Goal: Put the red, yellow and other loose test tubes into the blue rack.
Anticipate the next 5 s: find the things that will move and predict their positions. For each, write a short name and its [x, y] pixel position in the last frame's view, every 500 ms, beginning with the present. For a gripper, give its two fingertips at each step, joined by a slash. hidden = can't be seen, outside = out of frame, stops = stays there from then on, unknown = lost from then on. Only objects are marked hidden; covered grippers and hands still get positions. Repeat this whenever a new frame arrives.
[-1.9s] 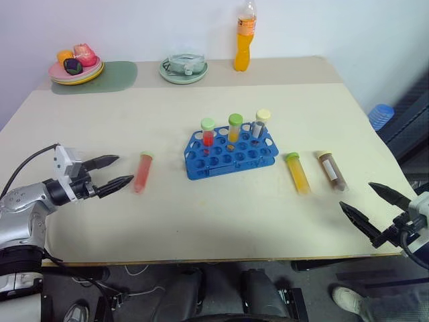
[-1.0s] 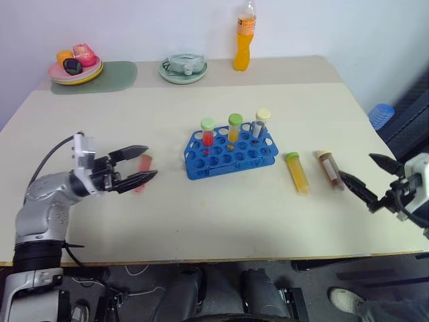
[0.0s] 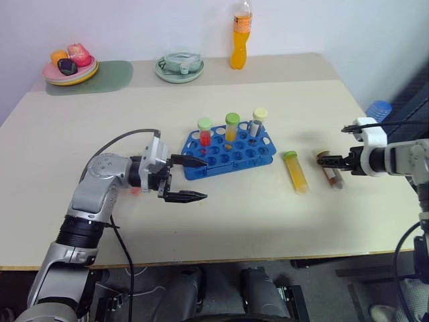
brown test tube with cream cap: [330, 170] [337, 166] [321, 172] [267, 129] [259, 126] [264, 131] [265, 134] [263, 134] [257, 138] [258, 141] [261, 144]
left gripper: [208, 164]/[208, 196] [206, 171]/[207, 203] [195, 162]/[202, 191] [180, 144]/[194, 167] [174, 134]/[192, 156] [171, 134]/[190, 153] [166, 135]/[185, 154] [162, 139]/[181, 157] [164, 141]/[181, 160] [168, 144]/[184, 165] [173, 147]/[188, 169]
right gripper: [316, 161]/[328, 160] [326, 163]/[335, 158] [307, 169]/[320, 162] [258, 123]/[273, 119] [251, 119]/[267, 116] [255, 124]/[272, 123] [257, 126]/[274, 125] [256, 126]/[272, 125] [250, 131]/[266, 130] [259, 139]/[280, 134] [277, 151]/[305, 137]

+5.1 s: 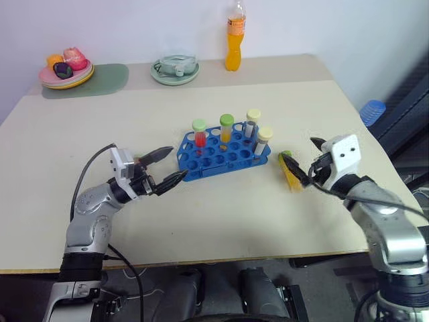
yellow test tube with green cap: [291, 171] [291, 171] [288, 170] [283, 177] [259, 164] [231, 117] [227, 133] [227, 140] [233, 149] stops
left gripper: [174, 148]/[188, 170] [190, 156]/[198, 186] [190, 163]/[198, 192] [187, 163]/[197, 192] [185, 160]/[195, 189] [183, 155]/[195, 182] [179, 150]/[192, 176] [176, 148]/[190, 173] [160, 135]/[180, 152] [139, 144]/[159, 134] [139, 140]/[149, 146]
right gripper: [281, 154]/[310, 138] [286, 153]/[311, 149] [278, 165]/[292, 161] [272, 178]/[283, 169] [249, 166]/[260, 155] [221, 110]/[238, 105] [218, 127]/[234, 123] [219, 134]/[234, 131] [214, 148]/[240, 129] [259, 196]/[275, 170] [263, 170]/[277, 138]

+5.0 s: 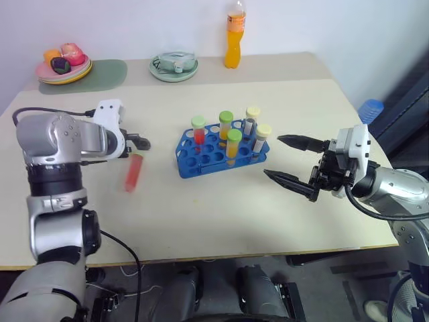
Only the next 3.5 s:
brown test tube with cream cap: [260, 142] [264, 143] [264, 143] [265, 144] [265, 144] [266, 144] [268, 144] [270, 145]
yellow test tube with green cap: [233, 148] [237, 148] [237, 148] [238, 148] [238, 148] [238, 148] [241, 149] [243, 150]
red test tube with pale green cap: [134, 171] [137, 170] [133, 169] [151, 139] [191, 142] [215, 145] [214, 150] [214, 154]
left gripper: [139, 140]/[149, 146] [133, 156]/[146, 159] [132, 161]/[145, 160] [145, 131]/[160, 130] [186, 133]/[201, 137] [211, 134]/[227, 142] [206, 129]/[225, 144] [192, 127]/[213, 148]
right gripper: [263, 170]/[277, 138] [263, 173]/[276, 141] [262, 174]/[276, 142] [258, 174]/[273, 143] [273, 177]/[292, 149] [284, 178]/[306, 152] [282, 177]/[304, 153] [282, 177]/[305, 156]

